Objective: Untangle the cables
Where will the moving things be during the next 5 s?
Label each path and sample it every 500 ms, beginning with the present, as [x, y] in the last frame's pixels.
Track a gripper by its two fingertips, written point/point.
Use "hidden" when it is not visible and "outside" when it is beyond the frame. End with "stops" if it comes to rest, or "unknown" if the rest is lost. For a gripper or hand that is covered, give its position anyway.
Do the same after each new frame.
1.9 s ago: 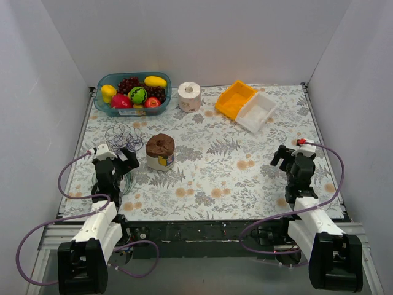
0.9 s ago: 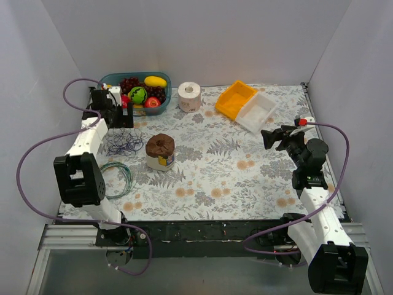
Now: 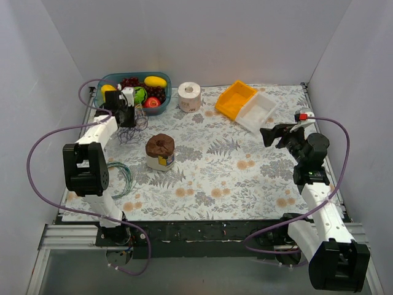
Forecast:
purple cable tangle: [132, 125] [194, 98] [199, 147] [201, 167] stops
thin white cable: [133, 124] [195, 97] [200, 145] [203, 164] stops
thin dark cable: [132, 124] [194, 97] [199, 146] [201, 165] stops
thin white cable: [132, 125] [194, 99] [199, 147] [201, 167] stops
robot's left gripper: [135, 123]/[136, 123] [197, 96]/[198, 97] [211, 136]/[212, 138] [203, 139]/[212, 155] [175, 135]/[189, 148] [174, 141]/[190, 152] stops
robot's right gripper: [261, 128]/[279, 124] [258, 118]/[274, 109] [253, 126]/[265, 112] [234, 143]/[241, 129] [224, 146]/[233, 141] [208, 143]/[217, 137] [205, 146]/[212, 139] [198, 144]/[204, 134] [205, 148]/[211, 139] [209, 145]/[215, 135] [209, 151]/[215, 142]

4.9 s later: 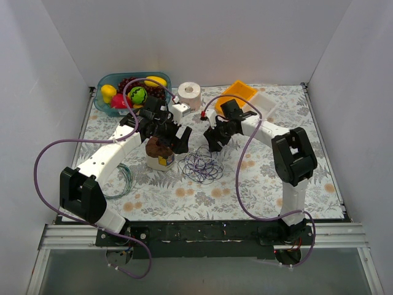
thin white cable: [203, 163] [204, 160] [207, 148] [210, 120] [231, 70] [237, 62] [250, 58] [271, 66] [268, 80] [268, 91] [263, 103]
thin dark cable: [201, 164] [201, 164] [201, 162] [202, 159] [205, 155] [207, 155] stops
robot's left gripper: [173, 139]/[188, 151] [173, 139]/[188, 151] [165, 143]/[181, 156] [163, 149]/[180, 161] [165, 144]/[182, 157] [171, 141]/[186, 156] [178, 133]/[191, 151] [177, 137]/[190, 154] stops
robot's right gripper: [210, 151]/[216, 141] [208, 141]/[208, 140] [210, 123]/[210, 123] [225, 77]/[225, 77] [241, 28]/[241, 28] outside [275, 12]/[275, 12] [288, 31]/[288, 31] [284, 46]/[284, 46] [292, 51]/[292, 51] [277, 86]/[277, 86]

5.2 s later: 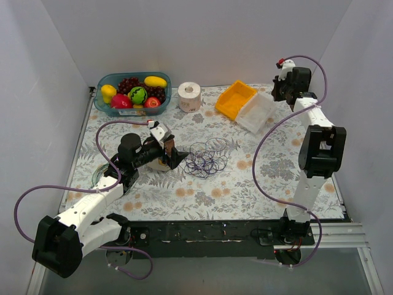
thin dark cable: [208, 155] [208, 155] [208, 155] [208, 155] [208, 155] [206, 151] [203, 140] [204, 130] [207, 122] [220, 97] [230, 89]
robot's left gripper: [175, 136]/[189, 153] [174, 137]/[188, 154] [174, 138]/[188, 155] [179, 144]/[191, 159] [184, 148]/[195, 164] [183, 150]/[194, 166] [182, 150]/[194, 167] [182, 146]/[194, 164] [202, 144]/[208, 159] [197, 166]/[197, 167] [191, 174]/[192, 180]
robot's right gripper: [273, 93]/[273, 93] [265, 102]/[265, 102] [258, 93]/[275, 89] [224, 131]/[235, 125] [220, 147]/[227, 148] [220, 140]/[220, 140] [206, 102]/[206, 102] [207, 75]/[207, 75] [202, 78]/[202, 78] [225, 47]/[225, 47] [248, 28]/[248, 28]

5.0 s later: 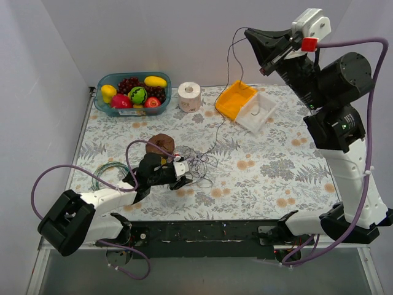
thin dark cable: [231, 89] [222, 95] [214, 100] [217, 101] [214, 106] [205, 120] [198, 132] [198, 137] [196, 138] stops
robot's left gripper: [191, 173]/[193, 180] [199, 138]/[206, 162] [213, 140]/[218, 159] [217, 148]/[217, 149] [208, 139]/[208, 140] [197, 134]/[198, 135] [198, 132]/[199, 133] [199, 133]/[199, 134] [199, 133]/[200, 134] [197, 132]/[197, 134] [196, 130]/[196, 132]
robot's right gripper: [246, 29]/[246, 29] [229, 42]/[229, 42] [228, 48]/[228, 48] [233, 48]/[233, 48] [227, 65]/[227, 65] [213, 102]/[213, 102] [202, 121]/[202, 121] [197, 122]/[199, 122] [195, 126]/[196, 125] [192, 129]/[194, 129] [193, 130]/[193, 130]

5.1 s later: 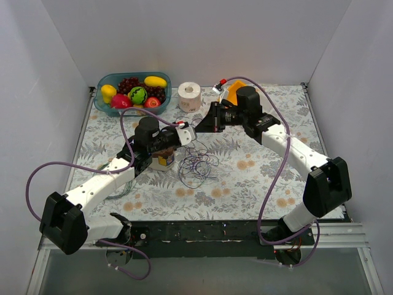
thin dark cable: [193, 136] [195, 117] [207, 95] [225, 78] [240, 64] [239, 64] [237, 65] [239, 81] [239, 93] [240, 99] [241, 98]
robot's left gripper: [196, 130]/[196, 132] [191, 127]/[197, 143] [183, 125]/[192, 145] [180, 131]/[191, 153] [179, 134]/[191, 156] [179, 134]/[190, 156] [179, 135]/[190, 156] [179, 134]/[190, 156] [179, 135]/[190, 156] [178, 134]/[189, 156] [180, 143]/[191, 164]
robot's right gripper: [193, 130]/[193, 130] [198, 118]/[198, 118] [216, 70]/[216, 70] [245, 50]/[245, 50] [245, 59]/[245, 59] [244, 55]/[244, 55] [245, 57]/[245, 57] [245, 74]/[245, 74] [241, 96]/[241, 96] [236, 90]/[249, 91] [241, 76]/[257, 74]

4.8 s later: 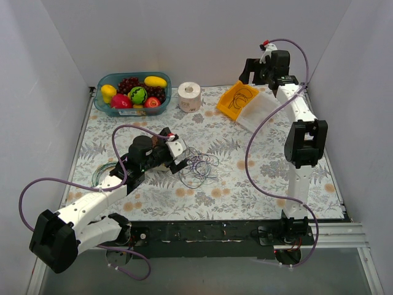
thin white cable: [198, 165] [198, 165] [198, 165] [199, 160] [196, 135] [193, 112] [189, 82] [189, 75] [231, 73] [259, 88] [262, 100]
robot's left gripper: [179, 137]/[190, 159] [182, 152]/[193, 171] [180, 156]/[191, 174] [180, 156]/[191, 173] [183, 153]/[192, 173] [184, 152]/[193, 172] [196, 141]/[204, 163] [206, 137]/[211, 151] [199, 149]/[205, 164] [196, 152]/[202, 167] [195, 153]/[201, 168]
robot's right gripper: [240, 78]/[256, 77] [221, 119]/[232, 110] [204, 158]/[210, 147] [201, 148]/[201, 148] [196, 117]/[196, 117] [201, 93]/[201, 93] [202, 61]/[202, 61] [202, 56]/[202, 56] [250, 58]/[250, 58] [272, 70]/[272, 70] [270, 79]/[270, 79]

